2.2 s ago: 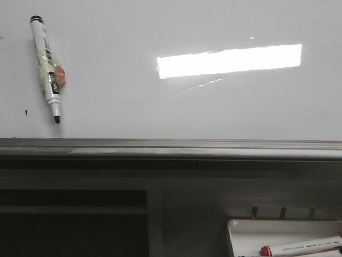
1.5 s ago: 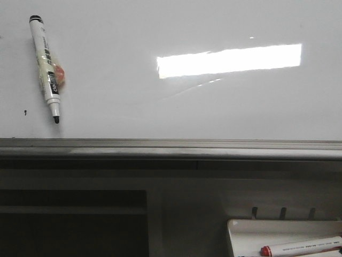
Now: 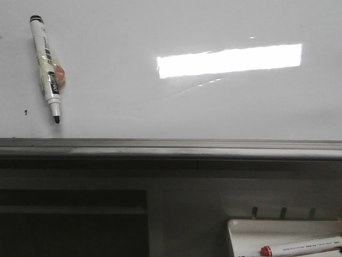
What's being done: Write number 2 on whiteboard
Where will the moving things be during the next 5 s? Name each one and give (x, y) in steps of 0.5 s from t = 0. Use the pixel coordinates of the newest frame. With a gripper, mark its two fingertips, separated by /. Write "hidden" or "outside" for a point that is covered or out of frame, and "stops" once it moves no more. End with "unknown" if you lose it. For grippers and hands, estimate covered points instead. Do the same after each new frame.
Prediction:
black whiteboard marker with taped red magnet: (47, 69) (47, 69) (47, 69) (47, 69) (56, 68) (79, 67) (90, 55) (88, 39) (105, 78) (108, 74) (107, 72)
left gripper: outside outside outside (69, 80)/(40, 48) (73, 93)/(62, 61) (87, 105)/(77, 84) (82, 102)/(67, 80) (65, 95)/(52, 62) (72, 128)/(61, 96) (83, 123)/(71, 90) (81, 124)/(69, 87)
right gripper: outside outside outside outside outside outside outside (155, 12)/(168, 13) (87, 37)/(107, 43) (95, 46)/(112, 51) (107, 42)/(121, 50)

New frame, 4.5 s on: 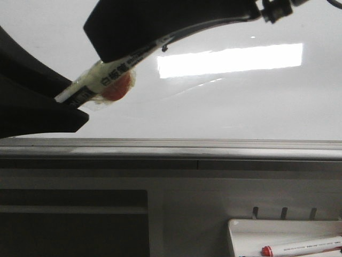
black whiteboard marker with taped red magnet: (108, 74) (107, 72) (103, 74) (108, 68) (123, 44) (138, 20) (160, 19) (167, 50) (125, 79) (225, 82) (176, 41)
left gripper: (83, 123)/(71, 90) (81, 124)/(69, 87) (69, 127)/(64, 73) outside outside outside outside outside outside outside outside
right gripper: (95, 46)/(112, 51) (107, 42)/(121, 50) (103, 44)/(118, 53) (104, 44)/(119, 52) outside outside outside (175, 34)/(184, 39) (129, 64)/(139, 67) (236, 67)/(244, 72) (188, 21)/(197, 26)

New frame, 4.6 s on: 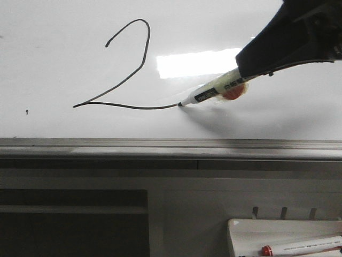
black whiteboard marker with taped red magnet: (228, 82) (163, 31) (111, 35) (79, 40) (73, 28) (57, 22) (14, 47) (17, 50) (35, 56) stops
left gripper: outside outside outside (58, 88)/(46, 49) (55, 74)/(44, 48) (47, 64)/(36, 51) (18, 74)/(6, 63) (25, 74)/(8, 39) (42, 79)/(21, 38) (40, 79)/(20, 34) (45, 70)/(21, 26)
right gripper: (239, 67)/(247, 71) (175, 10)/(184, 15) (115, 14)/(128, 19) (79, 18)/(94, 23) outside outside outside outside outside outside outside

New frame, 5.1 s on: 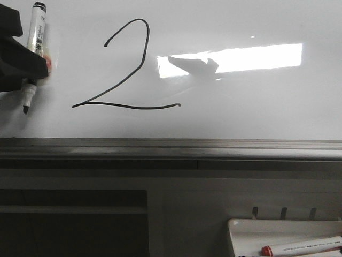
left gripper: (46, 68)/(21, 24) (28, 38)/(11, 49) outside outside outside outside outside outside outside outside outside

